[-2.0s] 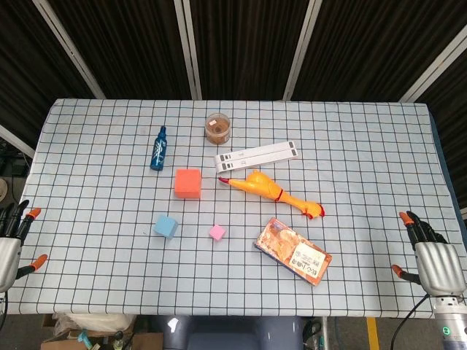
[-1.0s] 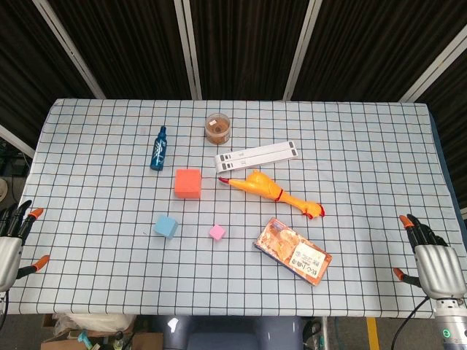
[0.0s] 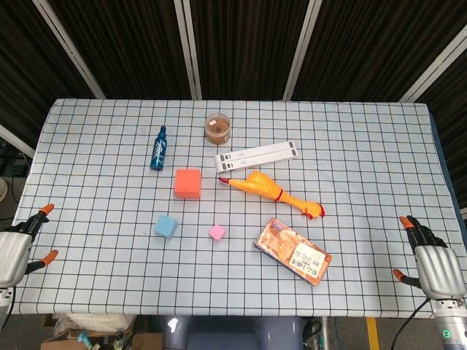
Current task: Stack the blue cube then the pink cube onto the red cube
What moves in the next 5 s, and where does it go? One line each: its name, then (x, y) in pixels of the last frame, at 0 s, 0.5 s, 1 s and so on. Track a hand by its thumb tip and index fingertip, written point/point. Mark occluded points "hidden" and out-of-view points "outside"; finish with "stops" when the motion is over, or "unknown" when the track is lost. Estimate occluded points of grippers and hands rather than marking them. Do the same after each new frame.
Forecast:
blue cube: (166, 227) (166, 227) (166, 227) (166, 227) (166, 227) (166, 227) (166, 227) (166, 228) (166, 228) (162, 214) (165, 195)
left robot hand: (57, 252)/(53, 206) (84, 246)/(91, 211) (114, 233)/(128, 195) (130, 236)/(148, 198) (144, 240)/(163, 204) (151, 239)/(169, 206) (156, 238)/(171, 209) (158, 237)/(172, 213) (160, 236)/(171, 214) (157, 224)/(164, 201) (160, 207)/(165, 182)

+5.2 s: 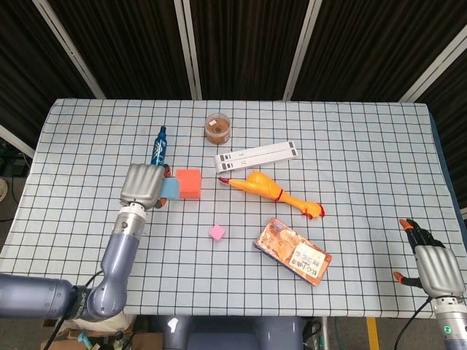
blue cube: (169, 188) (169, 179) (173, 176) (177, 175) (178, 177) stops
left robot hand: (164, 201)/(169, 174) (168, 190)/(171, 165) (170, 188)/(173, 163) (174, 187)/(177, 162) (176, 188)/(180, 163) stops

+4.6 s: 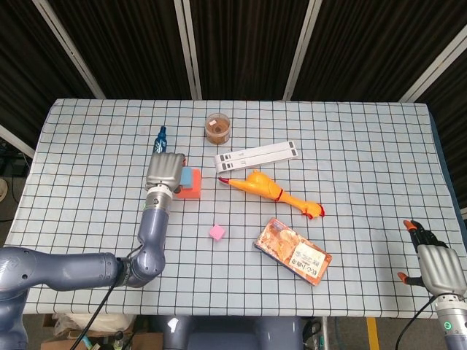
left robot hand: (180, 188)/(185, 163) (179, 188)/(183, 163) (180, 188)/(184, 162) (181, 187)/(186, 160) (183, 187)/(188, 157) (172, 184)/(179, 147) (186, 197)/(200, 163) (195, 224)/(212, 196) (202, 235)/(219, 209) (209, 239)/(225, 217) (212, 239)/(229, 217)

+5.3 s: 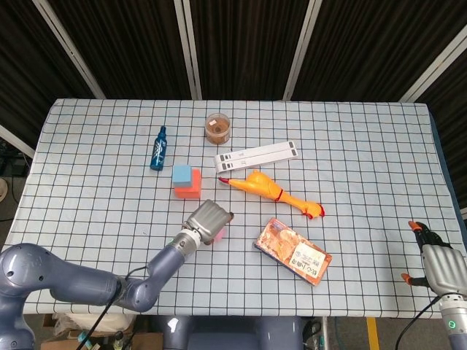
pink cube: (217, 233) (217, 233) (217, 233) (217, 233) (216, 232) (215, 230) (210, 214) (204, 191) (189, 172) (176, 169) (174, 166)
left robot hand: (215, 239)/(231, 218) (214, 240)/(228, 222) (215, 243)/(232, 223) (213, 239)/(227, 222) (214, 239)/(228, 224) (212, 238)/(227, 223) (207, 222)/(220, 203) (201, 201)/(210, 181) (187, 183)/(193, 162) (175, 180)/(179, 159) (174, 177)/(177, 156)

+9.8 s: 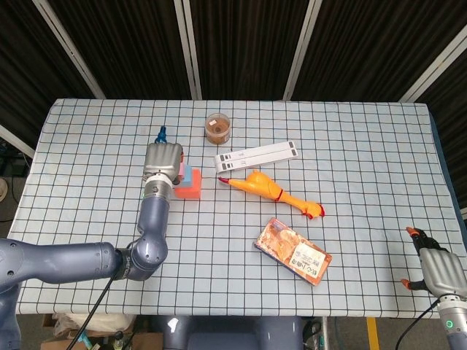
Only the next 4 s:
left robot hand: (180, 179)/(182, 158) (181, 181)/(185, 160) (180, 180)/(183, 158) (181, 178)/(184, 155) (175, 174)/(178, 151) (164, 188)/(173, 152) (122, 214)/(131, 173) (87, 238)/(94, 194) (81, 248)/(84, 203)

